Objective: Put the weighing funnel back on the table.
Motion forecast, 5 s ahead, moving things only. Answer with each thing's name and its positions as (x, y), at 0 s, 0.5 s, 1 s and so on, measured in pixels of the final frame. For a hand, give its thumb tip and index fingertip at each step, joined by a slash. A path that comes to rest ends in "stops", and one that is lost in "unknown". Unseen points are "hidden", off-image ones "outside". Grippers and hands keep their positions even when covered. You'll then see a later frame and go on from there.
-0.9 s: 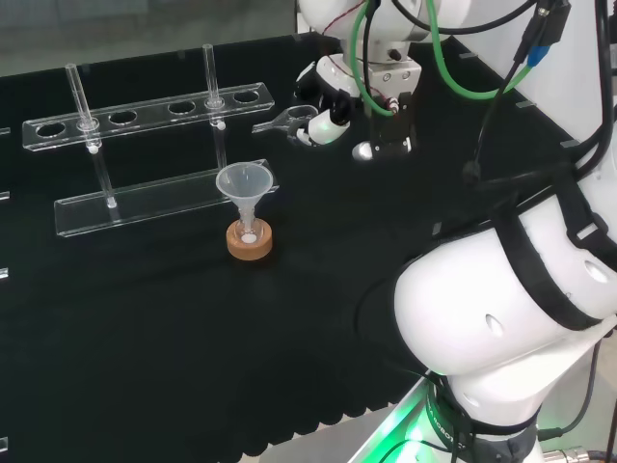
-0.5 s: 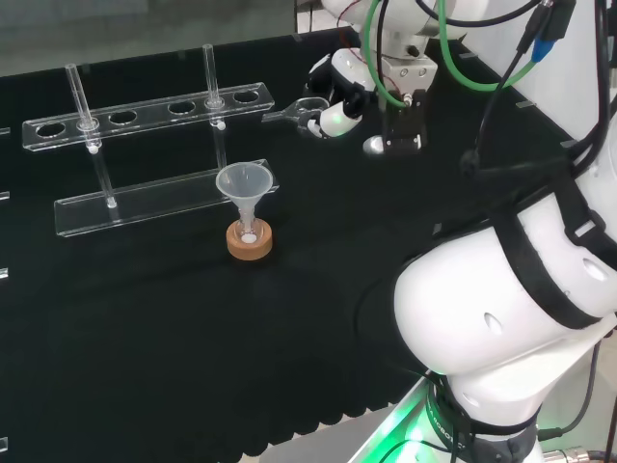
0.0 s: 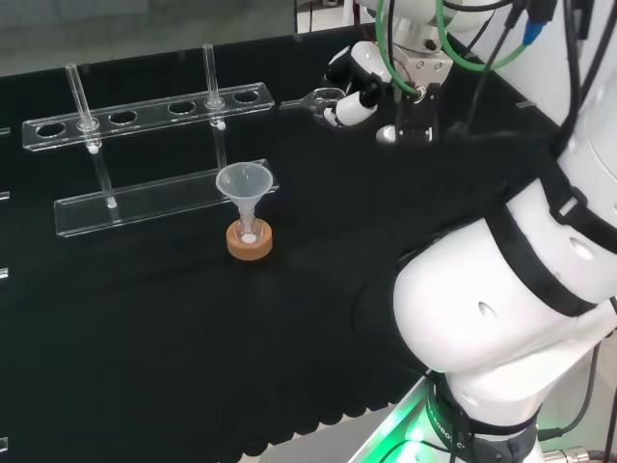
clear glass weighing funnel: (317, 101) (328, 98) (333, 102) (333, 117) (332, 132) (331, 145) (329, 150) (332, 152) (335, 155) (335, 157) (335, 160)
white and black robot hand: (328, 116)/(329, 84) (340, 110)/(341, 82) (344, 114)/(345, 87) (343, 127)/(344, 102) (343, 140)/(343, 117) (341, 151)/(341, 130) (340, 156)/(339, 134) (342, 158)/(342, 137) (344, 160)/(343, 140) (345, 162)/(344, 143) (346, 164)/(345, 145)

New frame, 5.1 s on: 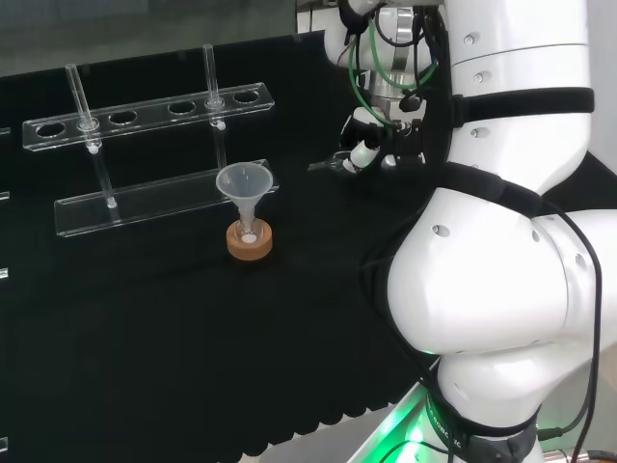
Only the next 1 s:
white and black robot hand: (347, 166)/(345, 147) (347, 165)/(338, 141) (344, 157)/(331, 125)

